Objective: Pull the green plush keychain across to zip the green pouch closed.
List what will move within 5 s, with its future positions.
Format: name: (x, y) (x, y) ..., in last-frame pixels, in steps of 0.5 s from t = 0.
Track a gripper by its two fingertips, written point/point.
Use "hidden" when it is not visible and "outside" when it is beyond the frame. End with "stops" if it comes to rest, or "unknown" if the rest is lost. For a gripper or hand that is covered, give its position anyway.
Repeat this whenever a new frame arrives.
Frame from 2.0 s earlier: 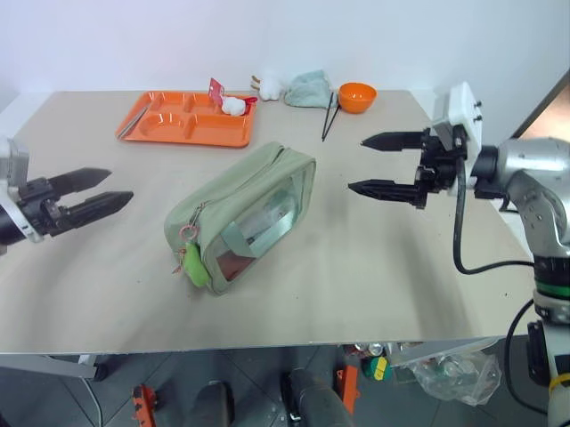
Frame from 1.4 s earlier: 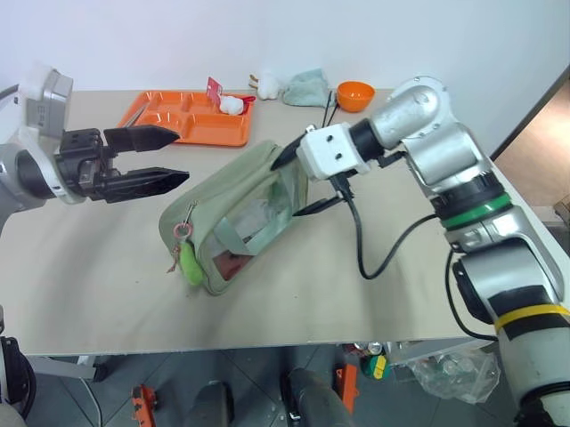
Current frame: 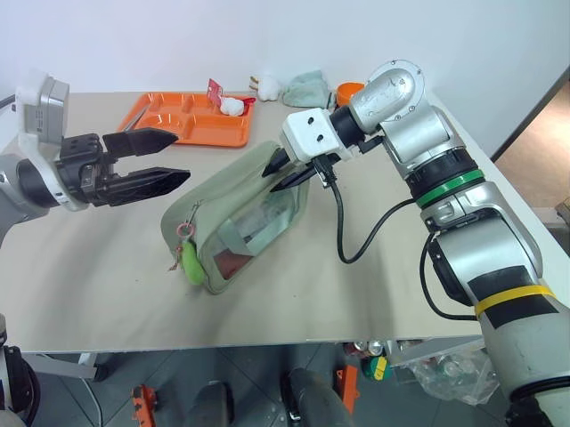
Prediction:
green zippered pouch: (234, 216) (250, 206) (274, 188) (279, 180) (263, 218) (273, 223) (273, 223) (273, 223) (273, 223) (271, 224) (267, 226)
green plush keychain: (191, 262) (198, 242) (205, 206) (182, 165) (172, 222) (183, 225) (183, 225) (183, 225) (183, 225) (183, 226) (178, 230)
left gripper: (179, 137)/(191, 173) (177, 138)/(191, 173) (177, 142)/(192, 176) (184, 139)/(197, 173) (181, 136)/(195, 169) (186, 133)/(199, 166) (214, 148)/(221, 184) (220, 154)/(226, 188) (210, 152)/(219, 183) (179, 174)/(193, 197) (151, 200)/(167, 223)
right gripper: (262, 176)/(270, 191) (281, 168)/(282, 178) (303, 149)/(302, 160) (299, 145)/(297, 157) (273, 190)/(271, 201) (297, 99)/(294, 149) (356, 177)/(357, 225) (359, 199)/(358, 237) (350, 205)/(346, 227) (344, 210)/(337, 222) (339, 212)/(332, 222)

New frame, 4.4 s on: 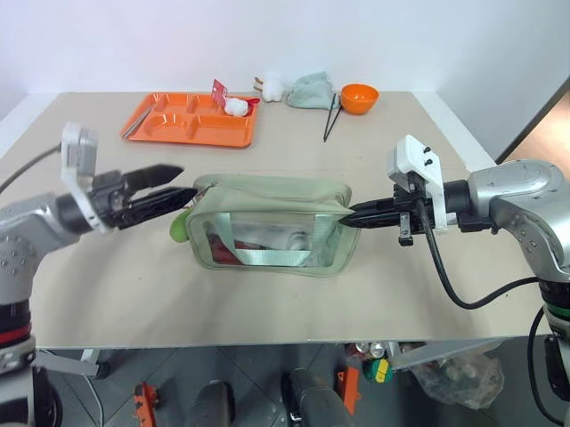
green plush keychain: (183, 225) (179, 229) (176, 230) (175, 218) (175, 186) (199, 164) (229, 184) (227, 179) stops
left gripper: (184, 169)/(198, 191) (156, 195)/(173, 218) (159, 220)/(176, 242) (165, 218)/(179, 236) (166, 190)/(175, 199) (192, 167)/(196, 173) (230, 178)/(233, 197) (202, 121)/(208, 160) (180, 194)/(192, 224) (188, 215)/(197, 230) (191, 216)/(199, 223)
right gripper: (345, 210)/(338, 222) (340, 211)/(333, 222) (337, 211)/(330, 222) (336, 210)/(329, 221) (336, 210)/(329, 220) (335, 208)/(328, 219) stops

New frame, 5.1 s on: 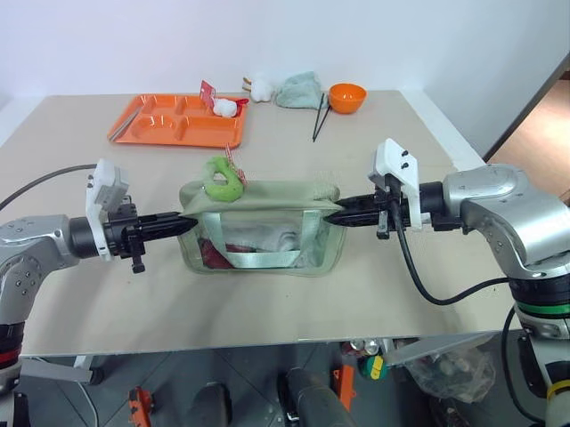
green zippered pouch: (262, 228) (266, 226) (268, 226) (270, 226) (270, 226) (271, 225) (272, 224) stops
green plush keychain: (224, 179) (225, 176) (225, 174) (225, 174) (228, 175) (240, 170) (260, 162) (354, 155) (366, 192) (360, 218) (373, 206)
left gripper: (191, 216)/(199, 222) (193, 214)/(202, 219) (196, 211)/(204, 217) (197, 212)/(205, 217) (198, 210)/(206, 216) (199, 209)/(207, 214) stops
right gripper: (333, 204)/(323, 219) (306, 170)/(294, 202) (267, 131)/(255, 176) (230, 141)/(219, 189) (221, 153)/(211, 200) (235, 158)/(227, 188) (257, 155)/(252, 168) (354, 151)/(349, 162) (364, 195)/(363, 203) (358, 217)/(358, 224) (372, 205)/(371, 212)

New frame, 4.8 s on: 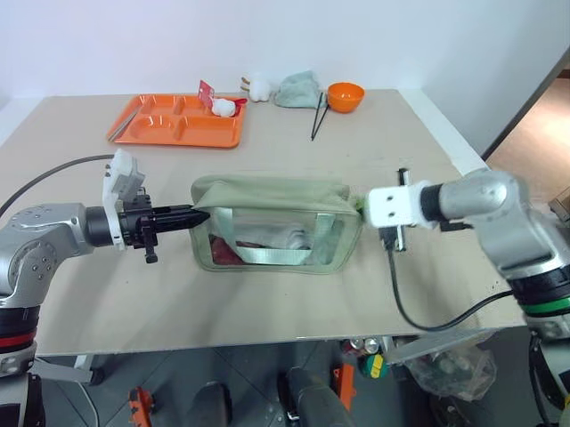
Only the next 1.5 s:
green plush keychain: (362, 206) (389, 206) (367, 219) (349, 249)
left gripper: (203, 209)/(211, 215) (202, 207)/(210, 213) (197, 207)/(205, 212) (189, 203)/(201, 212)
right gripper: (362, 206)/(362, 213) (387, 205)/(386, 212) (373, 198)/(371, 217) (378, 181)/(371, 213)

